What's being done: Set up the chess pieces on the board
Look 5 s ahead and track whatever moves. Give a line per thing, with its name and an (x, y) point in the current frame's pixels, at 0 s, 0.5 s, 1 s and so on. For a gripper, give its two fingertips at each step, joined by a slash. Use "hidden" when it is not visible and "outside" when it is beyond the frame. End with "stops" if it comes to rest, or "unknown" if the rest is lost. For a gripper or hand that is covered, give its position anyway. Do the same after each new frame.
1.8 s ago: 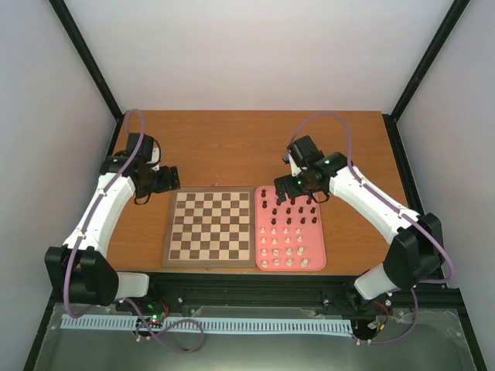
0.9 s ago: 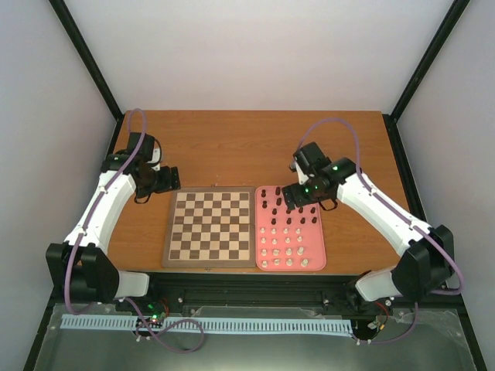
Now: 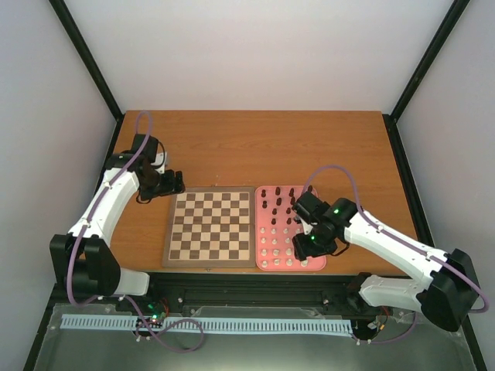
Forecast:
robot's right gripper: (297, 256)/(314, 252) (300, 261)/(314, 259) (300, 262)/(312, 260) (300, 263)/(312, 261) (301, 263)/(311, 261) (298, 261)/(311, 258) (299, 262)/(308, 260) (302, 263)/(309, 262) (307, 262)/(309, 261) (300, 232)/(302, 231) (264, 225)/(266, 224)

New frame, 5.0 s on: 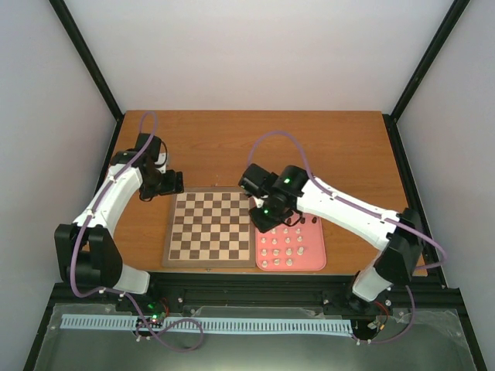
robot's left gripper: (158, 194)/(186, 190) (155, 197)/(183, 193) (144, 207)/(173, 200) (134, 210)/(162, 198) (135, 210)/(163, 198) (137, 210)/(164, 198) stops
robot's right gripper: (263, 225)/(264, 224) (228, 245)/(230, 244) (219, 250)/(221, 249) (215, 254)/(216, 252) (214, 253)/(215, 252) (214, 254)/(216, 252) (211, 256)/(217, 250) (207, 255)/(219, 242) (258, 221)/(274, 215) (294, 245)/(307, 243) (282, 259)/(294, 256)

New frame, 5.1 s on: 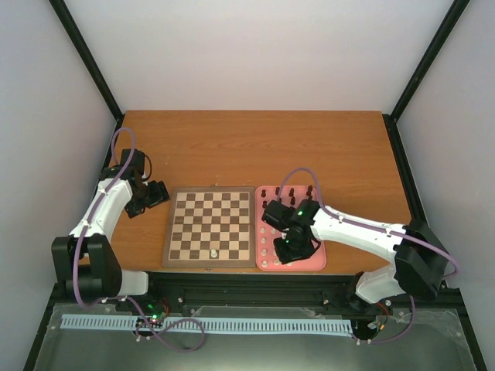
white chess bishop: (289, 262) (289, 262) (289, 262) (289, 262) (286, 256) (281, 247) hidden hidden hidden hidden (224, 254)
robot's right gripper: (283, 261)/(294, 259) (286, 261)/(296, 259) (287, 260)/(295, 258) (287, 259)/(292, 259) (291, 259)/(292, 259) (261, 237)/(262, 237) (229, 245)/(230, 245) (225, 250)/(225, 250) (224, 251)/(225, 250) stops

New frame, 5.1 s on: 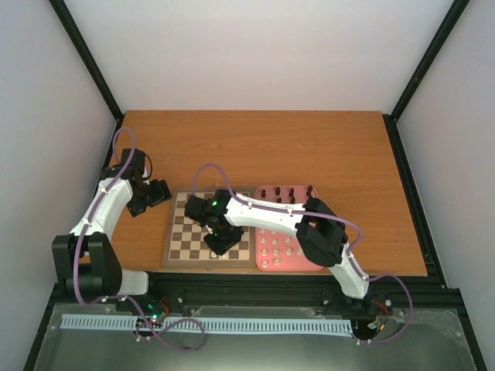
white chess knight: (276, 262) (276, 262) (276, 262) (276, 262) (276, 262) (276, 262) hidden hidden (233, 254) stops
robot's right gripper: (222, 253)/(229, 247) (233, 245)/(245, 237) (275, 261)/(285, 257) (274, 261)/(283, 258) (274, 261)/(281, 258) (277, 261)/(280, 260) (262, 245)/(265, 244) (237, 252)/(240, 250) (232, 254)/(235, 252) stops

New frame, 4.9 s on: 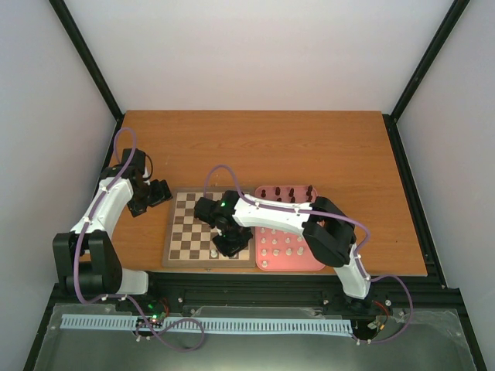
white chess rook: (265, 264) (265, 264) (265, 264) hidden (265, 264) hidden hidden hidden hidden hidden (243, 254)
robot's right gripper: (233, 255)/(236, 253) (230, 256)/(239, 250) (246, 252)/(257, 245) (261, 266)/(272, 261) (261, 264)/(271, 260) (263, 264)/(268, 262) (263, 258)/(264, 258) (249, 249)/(250, 248) (244, 250)/(246, 250) (244, 253)/(245, 252) (242, 254)/(246, 251)

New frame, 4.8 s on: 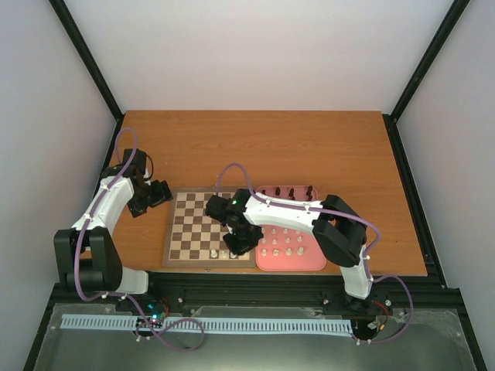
robot's left gripper: (145, 211)/(171, 199) (145, 211)/(171, 199) (145, 211)/(171, 199) (146, 211)/(171, 199) (146, 211)/(171, 199) (146, 212)/(172, 199) (146, 212)/(172, 199) (146, 209)/(171, 197) (131, 186)/(159, 171) (104, 168)/(133, 149) (108, 138)/(139, 121)
robot's right gripper: (242, 254)/(246, 252) (241, 253)/(247, 249) (254, 253)/(264, 247) (261, 253)/(271, 249) (261, 252)/(270, 247) (262, 254)/(269, 250) (265, 253)/(267, 252) (251, 236)/(253, 235) (212, 228)/(214, 226) (187, 233)/(189, 232) (181, 242)/(183, 241)

